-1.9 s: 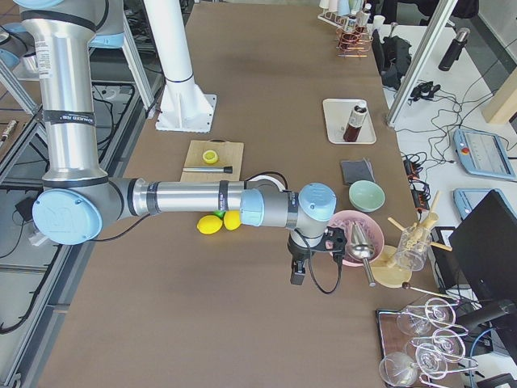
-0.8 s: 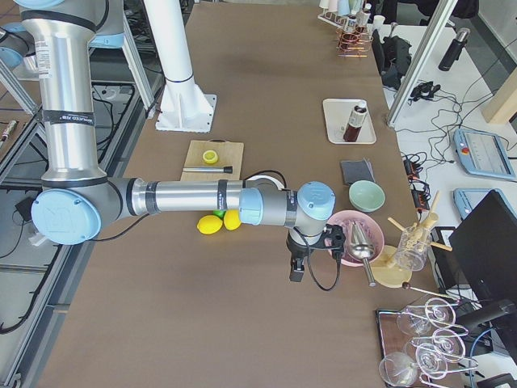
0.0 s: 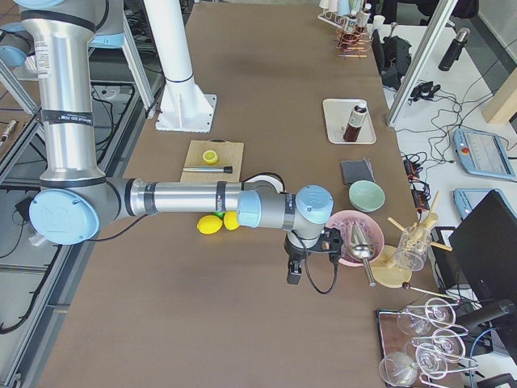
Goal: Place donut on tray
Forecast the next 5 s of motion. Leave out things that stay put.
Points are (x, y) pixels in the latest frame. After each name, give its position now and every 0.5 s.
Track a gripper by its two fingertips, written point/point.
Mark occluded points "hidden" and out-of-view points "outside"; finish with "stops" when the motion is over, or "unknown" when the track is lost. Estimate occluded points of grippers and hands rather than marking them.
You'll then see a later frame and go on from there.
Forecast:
left gripper: (292, 285)/(295, 280) (296, 281)/(298, 276) (299, 275)/(301, 271) (303, 263)/(304, 258) (298, 252)/(299, 247) (292, 241)/(293, 236) (286, 230)/(286, 226) (273, 225)/(274, 221) (261, 221)/(262, 217) stops

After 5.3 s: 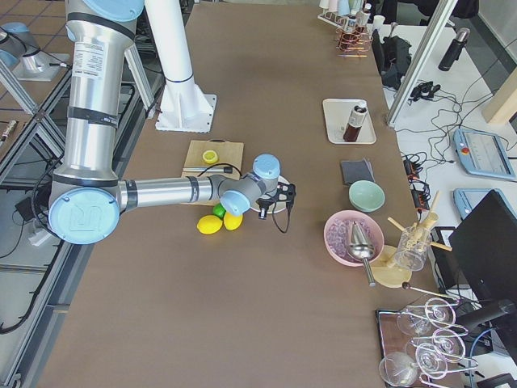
white round plate: (267, 193) (285, 153) (300, 117) (297, 96) (294, 75) (294, 72) (294, 69) (293, 68) (291, 67) (298, 69) (312, 75)
yellow twisted donut: hidden hidden hidden hidden (292, 76) (293, 72) (293, 69) (292, 68) (291, 67) (297, 69) (310, 74)
left gripper: (262, 219)/(263, 216) (278, 176)/(279, 173) (292, 136)/(293, 133) (286, 112)/(288, 109) (281, 88)/(283, 86) (280, 84)/(282, 81) (280, 80)/(281, 77) (279, 79)/(281, 76) (279, 79)/(280, 76) (281, 81)/(281, 78) (285, 85)/(283, 83)
right gripper: outside outside (310, 10)/(312, 10) (304, 28)/(306, 29) (297, 45)/(300, 47) (292, 49)/(294, 51) (286, 53)/(289, 55) (286, 54)/(288, 56) (285, 54)/(288, 56) (291, 57)/(294, 59) (303, 63)/(305, 65)

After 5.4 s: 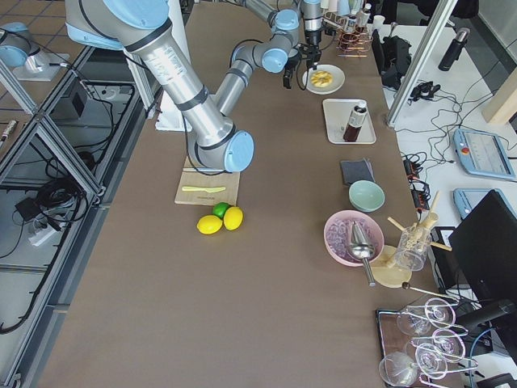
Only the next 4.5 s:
white round plate: (324, 79) (338, 90) (352, 101) (353, 106) (352, 110) stops
yellow twisted donut: (322, 78) (335, 90) (348, 101) hidden hidden (347, 111) stops
left gripper: (288, 89)/(285, 86) (298, 114)/(298, 111) (307, 139)/(310, 135) (316, 163)/(321, 160) (325, 188)/(332, 185) (336, 236)/(345, 234) (321, 274)/(329, 271) (312, 291)/(320, 288) (308, 297)/(315, 293) (303, 303)/(310, 299)
right gripper: (313, 68)/(315, 70) (323, 80)/(326, 81) (334, 92)/(336, 93) (328, 80)/(334, 83) (320, 66)/(330, 69) (311, 43)/(313, 45) (303, 16)/(305, 16) outside outside outside

